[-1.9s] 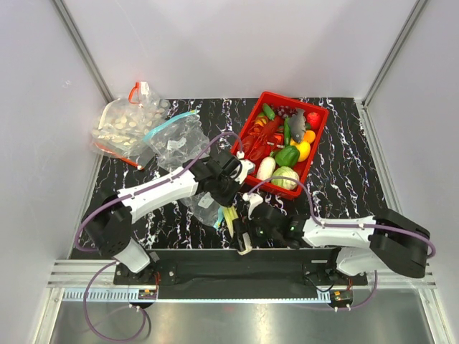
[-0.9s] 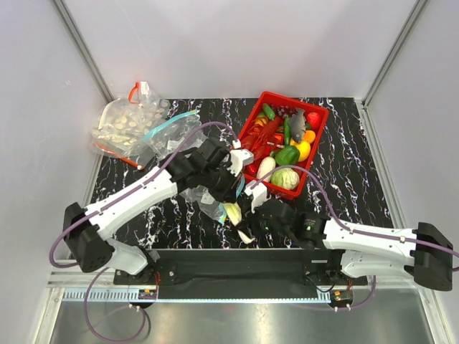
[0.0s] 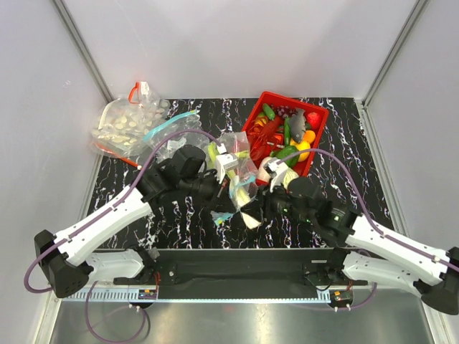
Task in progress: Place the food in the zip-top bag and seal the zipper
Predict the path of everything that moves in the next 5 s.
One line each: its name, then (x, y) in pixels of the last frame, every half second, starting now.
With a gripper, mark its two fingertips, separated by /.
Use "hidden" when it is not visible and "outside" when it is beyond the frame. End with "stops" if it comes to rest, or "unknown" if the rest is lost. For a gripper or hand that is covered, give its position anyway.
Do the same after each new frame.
celery stalk: (236, 186) (237, 181) (242, 171) (255, 165) (263, 167) (264, 166) stops
clear zip-top bag with blue zipper: (232, 176) (234, 168) (241, 157) (254, 153) (265, 156) (265, 155) (264, 153) (264, 155) (270, 161) (270, 166) (265, 168)
robot's left gripper: (236, 211)/(236, 211) (241, 206)/(242, 208) (225, 197)/(238, 211) (207, 189)/(226, 203) (206, 185)/(225, 201) (211, 171)/(225, 192) (226, 164)/(233, 182) (235, 168)/(238, 176) (245, 181)/(245, 181) (247, 190)/(247, 190) (250, 186)/(250, 187)
robot's right gripper: (243, 207)/(248, 203) (241, 201)/(248, 198) (242, 196)/(249, 194) (251, 192)/(257, 192) (258, 187)/(264, 188) (257, 182)/(264, 184) (258, 185)/(264, 186) (259, 186)/(265, 187) (261, 177)/(268, 180) (272, 166)/(277, 172) (264, 163)/(274, 170)

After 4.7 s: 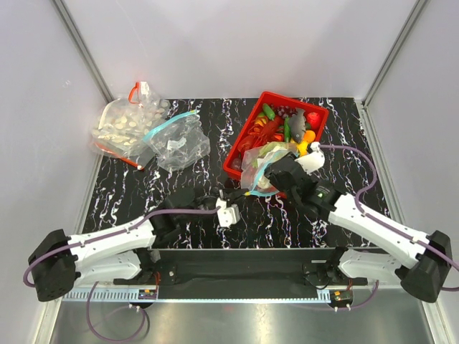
celery stalk: (268, 164) (267, 170) (265, 176) (265, 177) (269, 165) (262, 174) (251, 190) (241, 206) (235, 207) (229, 201) (229, 200)
clear zip-top bag with blue zipper: (268, 168) (263, 168) (259, 168) (258, 168) (265, 155) (257, 162) (246, 178) (235, 195) (231, 198) (227, 193) (227, 193)
robot's left gripper: (249, 192)/(249, 192) (247, 174)/(247, 174) (243, 173)/(243, 174) (239, 172)/(239, 172) (234, 160)/(234, 160) (207, 162)/(208, 162) (210, 178)/(210, 178) (213, 182)/(213, 183) stops
robot's right gripper: (268, 166)/(274, 171) (265, 154)/(284, 165) (277, 157)/(293, 162) (281, 168)/(293, 169) (295, 144)/(295, 144) (275, 161)/(275, 161) (267, 179)/(277, 178) (262, 185)/(278, 183) (263, 197)/(282, 197) (255, 204)/(272, 210) (247, 193)/(263, 200)

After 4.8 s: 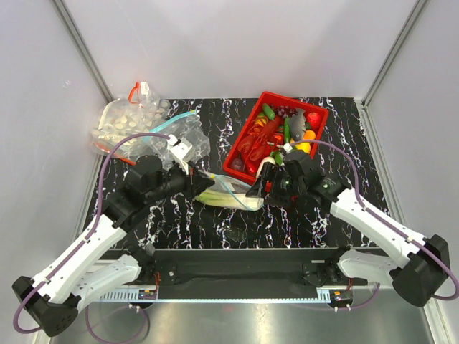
celery stalk: (229, 200) (228, 201) (226, 201) (220, 199) (214, 198) (214, 196) (218, 197) (222, 203) (241, 200) (260, 198) (241, 201)
clear zip-top bag with blue zipper: (227, 192) (226, 193) (224, 194) (218, 194) (210, 194) (210, 195) (212, 198) (217, 202) (236, 201) (255, 199) (237, 202)
robot's left gripper: (214, 180)/(214, 180) (214, 180)/(214, 181) (214, 181)/(215, 181) (214, 181)/(215, 181) (215, 182)/(215, 182) (216, 183)/(216, 183) (221, 180)/(221, 180) (226, 181)/(226, 181) (246, 173)/(246, 173) (259, 186)/(259, 186) (241, 184)/(241, 184)
robot's right gripper: (247, 195)/(264, 201) (247, 195)/(263, 202) (242, 204)/(258, 210) (243, 198)/(257, 204) (244, 191)/(253, 194) (244, 181)/(252, 183) (251, 180)/(261, 179) (248, 185)/(257, 181) (264, 174)/(274, 171) (269, 178)/(279, 174) (256, 187)/(265, 182)

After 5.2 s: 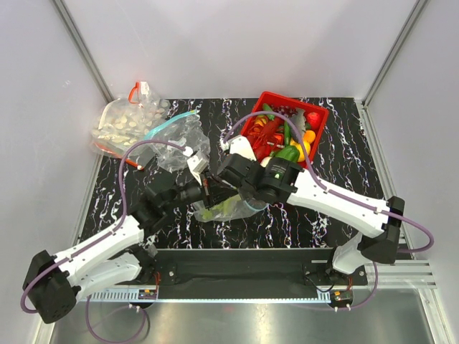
celery stalk: (232, 203) (217, 203) (248, 198) (266, 201) (284, 204) (301, 207) (301, 212) (299, 214) (288, 218) (268, 224) (246, 234)
clear zip-top bag with blue zipper: (228, 203) (213, 205) (245, 200) (264, 204) (283, 208) (303, 213) (301, 218) (296, 220) (283, 221) (265, 223) (242, 227)
robot's left gripper: (238, 190)/(238, 190) (230, 189)/(230, 189) (256, 179)/(256, 179) (300, 175)/(300, 175) (312, 192)/(312, 192) (286, 194)/(286, 194) (282, 200)/(282, 200) (278, 201)/(278, 201) (255, 199)/(255, 199) (237, 193)/(237, 193) (227, 185)/(227, 185)
robot's right gripper: (245, 187)/(254, 183) (235, 189)/(243, 185) (261, 176)/(270, 172) (303, 163)/(312, 159) (313, 175)/(320, 170) (293, 191)/(301, 187) (287, 199)/(297, 194) (283, 198)/(287, 196) (265, 196)/(265, 196) (248, 195)/(248, 195) (237, 196)/(237, 196)

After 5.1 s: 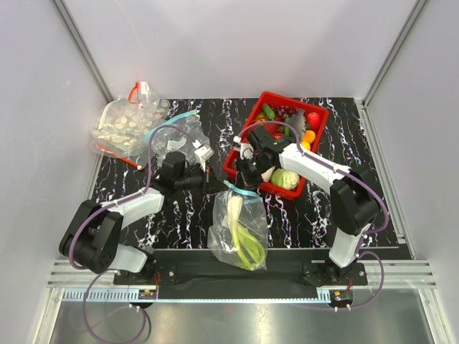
celery stalk: (243, 235) (222, 236) (205, 238) (201, 242) (199, 242) (199, 243) (200, 242) (198, 238) (204, 225) (202, 224) (208, 225)
clear zip-top bag with blue zipper: (239, 228) (222, 230) (207, 231) (201, 233) (199, 235) (198, 235) (199, 237) (199, 234) (204, 225) (201, 222) (201, 218)
robot's left gripper: (228, 186)/(228, 186) (229, 190)/(229, 190) (237, 190)/(237, 190) (235, 154)/(246, 171) (205, 175)/(223, 186) (203, 201)/(221, 210) (210, 208)/(223, 216) (218, 210)/(223, 214) (232, 203)/(235, 209) (226, 200)/(233, 214) (219, 178)/(234, 199)
robot's right gripper: (235, 196)/(235, 196) (229, 200)/(229, 200) (231, 199)/(231, 199) (234, 207)/(234, 207) (230, 204)/(230, 204) (225, 200)/(225, 200) (225, 199)/(226, 200) (249, 174)/(260, 176) (260, 166)/(278, 168) (263, 164)/(273, 165) (268, 148)/(279, 151)

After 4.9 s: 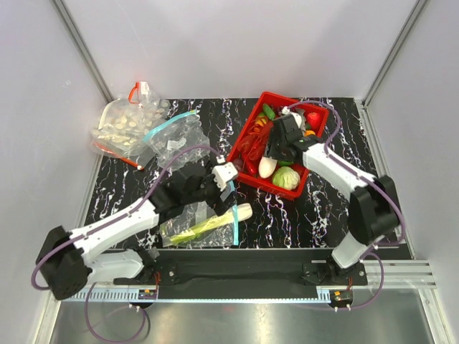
white radish with green leaves: (269, 163) (275, 168) (275, 177) (274, 185) (269, 195) (250, 200) (237, 204) (234, 205) (235, 204) (235, 203) (225, 205)
robot's left gripper: (222, 180)/(236, 202) (198, 175)/(221, 183) (221, 185)/(240, 191) (227, 195)/(236, 198) (229, 191)/(229, 191) (230, 192)/(230, 192) (229, 191)/(229, 191) (231, 191)/(231, 191) stops
robot's right gripper: (267, 154)/(278, 156) (275, 162)/(285, 166) (273, 174)/(283, 178) (278, 179)/(288, 184) (266, 190)/(276, 195) (244, 187)/(253, 194) (234, 194)/(244, 201) (236, 199)/(249, 205) (263, 198)/(267, 199) (249, 199)/(258, 200) (235, 205)/(241, 204)

